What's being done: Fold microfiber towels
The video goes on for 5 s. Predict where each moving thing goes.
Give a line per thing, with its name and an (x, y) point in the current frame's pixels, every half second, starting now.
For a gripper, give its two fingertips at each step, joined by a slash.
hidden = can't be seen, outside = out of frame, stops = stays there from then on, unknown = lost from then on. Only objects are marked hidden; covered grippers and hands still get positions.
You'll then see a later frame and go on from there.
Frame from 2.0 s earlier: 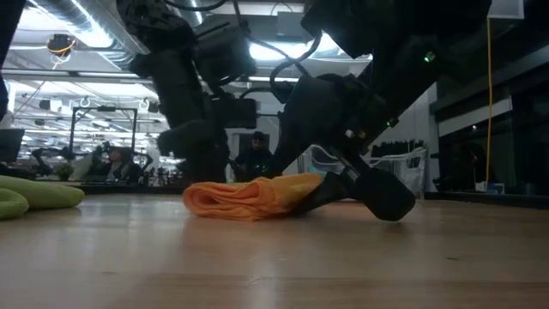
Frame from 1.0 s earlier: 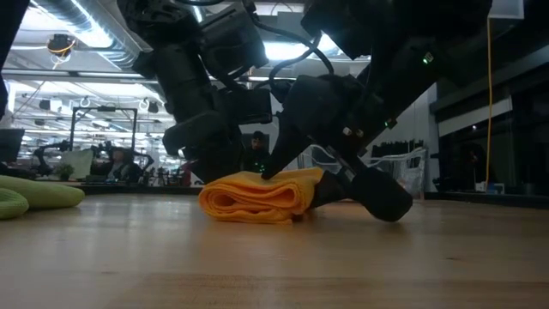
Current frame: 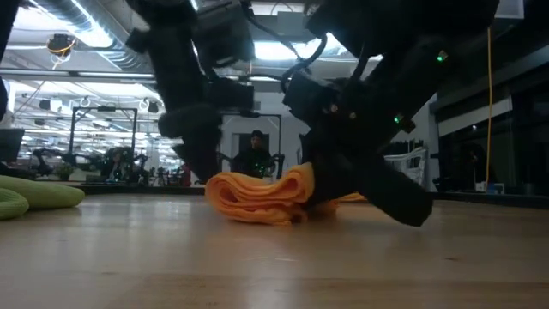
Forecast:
orange microfiber towel: (269, 196) (308, 146) (352, 85) (354, 129) (350, 157) (350, 159) (350, 161) (353, 168) stops
robot's left gripper: (221, 190)/(220, 194) (198, 127)/(199, 127) (163, 124)/(161, 126) (163, 119)/(159, 121) (165, 118)/(162, 120) (165, 118)/(162, 120) (165, 118)/(162, 120) (165, 118)/(163, 120) (163, 118)/(161, 120) (59, 105)/(52, 97) outside
robot's right gripper: (287, 216)/(286, 213) (305, 148)/(304, 146) (353, 88)/(353, 87) (357, 127)/(357, 126) (352, 160)/(353, 158) (349, 160)/(351, 150) (341, 132)/(351, 127) (348, 170)/(364, 168) (347, 153)/(363, 152) (351, 116)/(362, 118) (392, 131)/(391, 131)

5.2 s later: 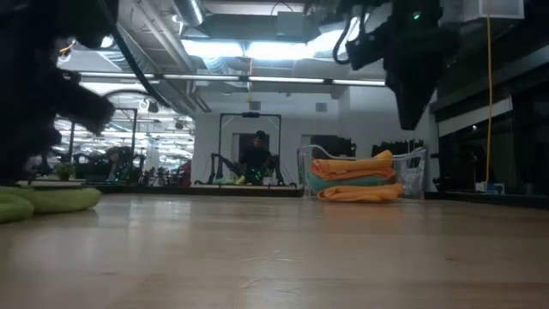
lime green microfiber towel: (27, 202) (238, 212) (244, 212) (249, 211) (253, 211) (251, 212) (249, 212) (250, 211) (252, 211) (259, 203) (261, 180)
robot's left gripper: outside (213, 130)/(204, 121) (159, 144)/(148, 144) (158, 143)/(148, 144) (158, 143)/(147, 144) (159, 142)/(148, 143) (162, 142)/(151, 142) (163, 141)/(152, 142) (167, 140)/(157, 140) (171, 139)/(161, 139) (213, 115)/(209, 117)
robot's right gripper: (411, 131)/(407, 130) (463, 119)/(444, 120) (350, 82)/(353, 81) (310, 172)/(317, 173) (309, 210)/(312, 207) (290, 198)/(297, 199) (277, 204)/(286, 208) (284, 214)/(290, 215) (287, 217)/(291, 215) (279, 177)/(279, 177) (264, 95)/(264, 95)

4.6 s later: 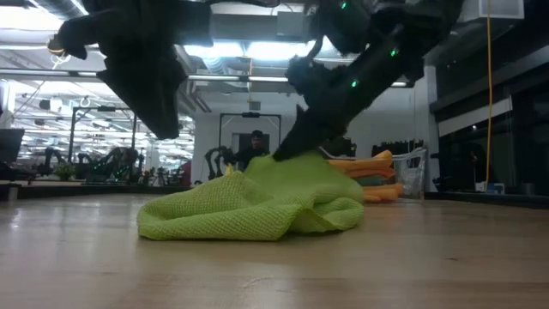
lime green microfiber towel: (261, 201) (261, 175) (277, 154) (298, 134) (321, 115) (323, 112) (322, 111) (325, 108) (316, 112) (300, 121) (289, 120)
robot's left gripper: (174, 138)/(165, 138) (225, 108)/(222, 110) (246, 110)/(245, 108) (245, 118)/(241, 115) (243, 130)/(239, 129) (252, 142)/(253, 147) (258, 142)/(260, 146) (264, 146)/(265, 150) (268, 146)/(268, 146) (206, 105)/(206, 105) (177, 20)/(177, 20)
robot's right gripper: (274, 160)/(275, 160) (263, 87)/(263, 87) (266, 58)/(266, 58) outside outside outside outside outside outside outside outside

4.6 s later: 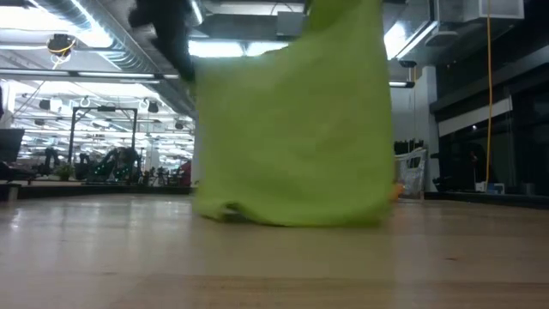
lime green microfiber towel: (297, 123) (287, 120) (277, 116) (263, 102) (247, 81) (240, 95) (240, 132) (239, 169) (251, 177) (259, 181) (276, 190)
robot's left gripper: (193, 83)/(193, 83) (180, 16)/(180, 16) (146, 50)/(146, 50) (30, 73)/(30, 73) outside outside (116, 134)/(116, 134) (109, 140)/(109, 140) (100, 131)/(100, 131) (80, 166)/(80, 166) (94, 159)/(94, 159)
robot's right gripper: outside outside (363, 16)/(363, 16) (358, 21)/(358, 21) outside outside (316, 135)/(316, 135) (317, 136)/(318, 136) (341, 122)/(341, 122) (377, 133)/(377, 133) (396, 138)/(396, 138)

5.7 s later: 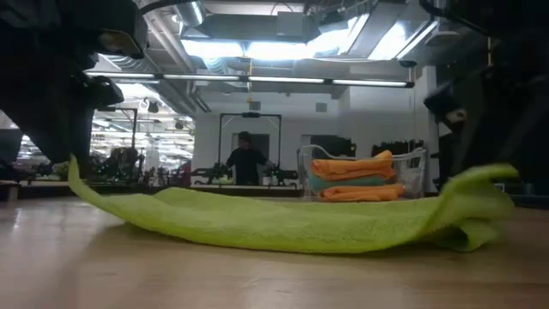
lime green microfiber towel: (292, 219) (289, 222) (287, 224) (287, 224) (287, 224) (269, 217) (257, 213) (252, 213) (250, 215) stops
robot's left gripper: (82, 165)/(65, 162) (112, 104)/(91, 93) (106, 110)/(86, 99) (56, 88)/(25, 71) (53, 79)/(21, 64) (67, 77)/(40, 65) (95, 76)/(74, 67) (104, 73)/(85, 64) (104, 72)/(85, 63) (109, 71)/(91, 62) (112, 60)/(95, 47)
robot's right gripper: (497, 185)/(457, 186) (437, 125)/(414, 128) (324, 144)/(332, 149) (274, 170)/(280, 177) (261, 158)/(265, 165) (267, 217)/(273, 216) (250, 165)/(263, 166) (235, 185)/(227, 185) (183, 243)/(193, 242) (180, 171)/(202, 176) (241, 81)/(251, 85)

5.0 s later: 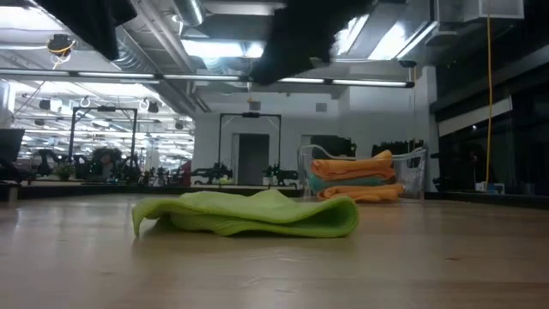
lime green microfiber towel: (247, 214) (247, 214) (247, 214) (245, 214) (244, 214) (244, 215) (240, 215) (213, 170) (186, 125) (174, 156) (167, 196)
robot's left gripper: (112, 60)/(95, 47) (153, 94)/(132, 83) (209, 170)/(192, 168) (202, 226)/(175, 249) (200, 234)/(172, 257) (197, 235)/(170, 259) (189, 241)/(182, 249) (169, 225)/(169, 225) outside (98, 7)/(98, 7) (142, 158)/(142, 158)
robot's right gripper: (241, 81)/(251, 85) (353, 128)/(337, 133) (360, 110)/(336, 117) (358, 144)/(327, 144) (357, 204)/(310, 191) (355, 262)/(310, 237) (326, 247)/(311, 238) (307, 223)/(306, 223) (321, 24)/(321, 25) (277, 30)/(277, 30) (257, 146)/(257, 146)

